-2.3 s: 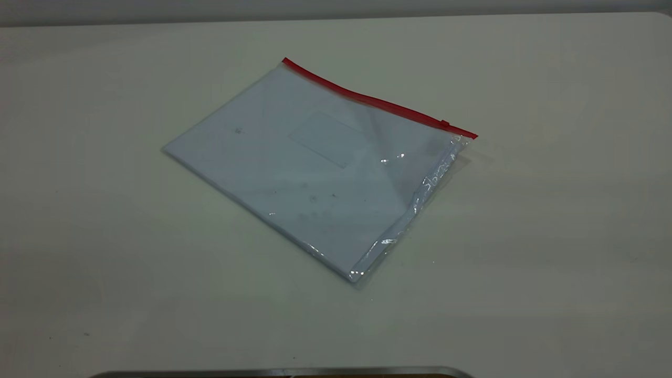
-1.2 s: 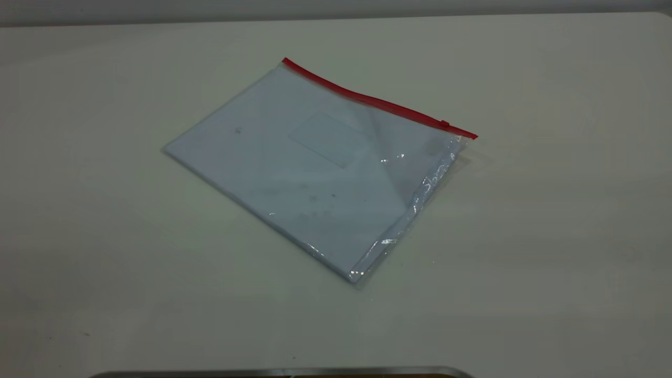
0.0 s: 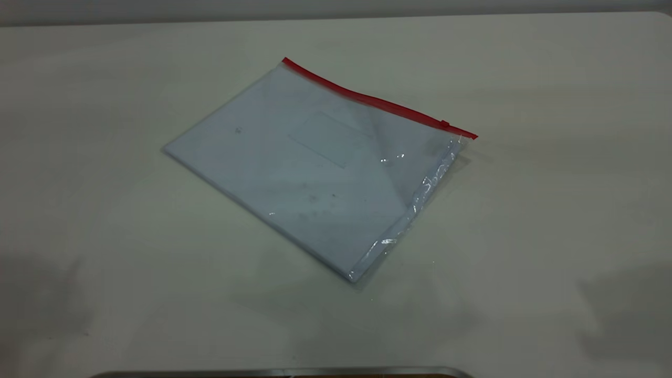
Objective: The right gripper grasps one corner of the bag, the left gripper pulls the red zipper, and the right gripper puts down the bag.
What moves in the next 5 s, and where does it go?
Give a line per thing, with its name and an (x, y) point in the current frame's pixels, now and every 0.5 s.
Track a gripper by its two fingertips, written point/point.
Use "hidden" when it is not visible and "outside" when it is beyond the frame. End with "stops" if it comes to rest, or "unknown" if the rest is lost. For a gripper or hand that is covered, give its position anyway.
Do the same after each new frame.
clear plastic bag with red zipper: (320, 163) (320, 163) (320, 163) (320, 163) (319, 167) (317, 207) (314, 192) (302, 184) (300, 183) (298, 182) (310, 174)
robot's left gripper: outside outside outside outside outside outside (211, 1)/outside (339, 57)/(354, 59) (374, 60)/(388, 63) (382, 63)/(388, 64) (382, 61)/(386, 62)
robot's right gripper: outside (575, 81)/(608, 94) (495, 123)/(517, 139) (446, 135)/(467, 147) (428, 141)/(438, 147) (461, 179)/(462, 179) (405, 92)/(406, 92) (380, 90)/(381, 89) (377, 89)/(378, 88) (375, 88)/(376, 87) (387, 72)/(388, 71)

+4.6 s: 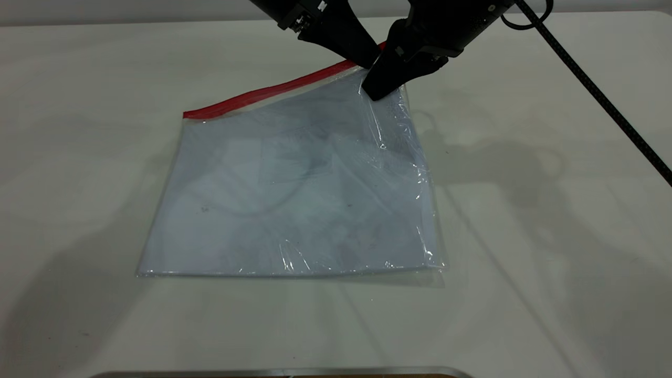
clear plastic bag with red zipper: (298, 182) (312, 172) (327, 156) (342, 140) (356, 122) (364, 114) (389, 128) (379, 155) (375, 161) stops
robot's left gripper: (383, 63)/(387, 64) (381, 60)/(385, 61) (381, 58)/(383, 58) (359, 41)/(360, 41) (268, 59)/(269, 60) (226, 74)/(227, 74) outside/(176, 1) outside outside outside outside
robot's right gripper: (376, 87)/(377, 87) (389, 70)/(390, 70) (389, 69)/(391, 68) (412, 26)/(414, 26) outside outside (461, 16)/(462, 16) (491, 123)/(509, 116) (654, 54)/outside outside outside

